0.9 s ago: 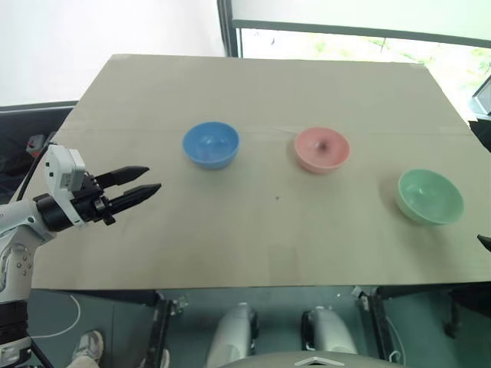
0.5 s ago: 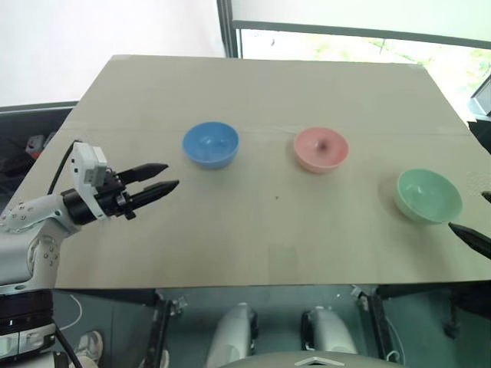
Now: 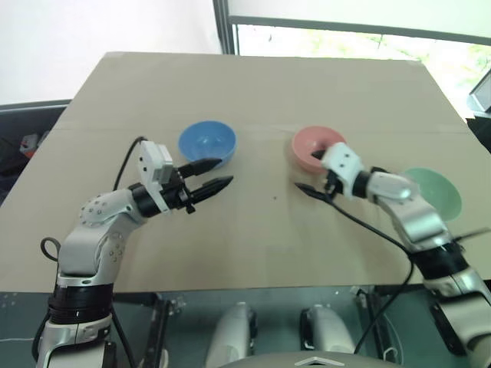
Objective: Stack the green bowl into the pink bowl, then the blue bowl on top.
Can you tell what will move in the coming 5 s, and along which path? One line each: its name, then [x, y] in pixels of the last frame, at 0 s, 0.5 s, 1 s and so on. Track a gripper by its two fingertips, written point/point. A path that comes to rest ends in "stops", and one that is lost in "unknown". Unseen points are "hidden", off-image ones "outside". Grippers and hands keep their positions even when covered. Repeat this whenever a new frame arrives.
pink bowl: [321, 149] [312, 162] [303, 175] [298, 182] stops
green bowl: [430, 197] [430, 197] [430, 197] [426, 195] [418, 179] [322, 176] [301, 178] stops
blue bowl: [210, 145] [210, 145] [210, 145] [210, 145] [210, 145] [210, 145] [210, 145] [212, 144] [210, 145] [213, 142] [234, 140]
left gripper: [222, 160]/[233, 177] [228, 161]/[238, 178] [233, 162]/[244, 179] [247, 166]/[256, 185] [252, 182]/[254, 205] [243, 175]/[248, 195] [207, 155]/[221, 168] [204, 148]/[218, 161] [209, 150]/[220, 162] [220, 155]/[231, 170] [242, 152]/[250, 164]
right gripper: [311, 154]/[294, 183] [316, 163]/[301, 190] [321, 172]/[308, 196] [392, 190]/[376, 204] [397, 186]/[382, 191] [310, 181]/[301, 194] [304, 162]/[290, 186] [313, 154]/[296, 179] [318, 154]/[301, 178] [319, 153]/[301, 178] [330, 158]/[311, 183]

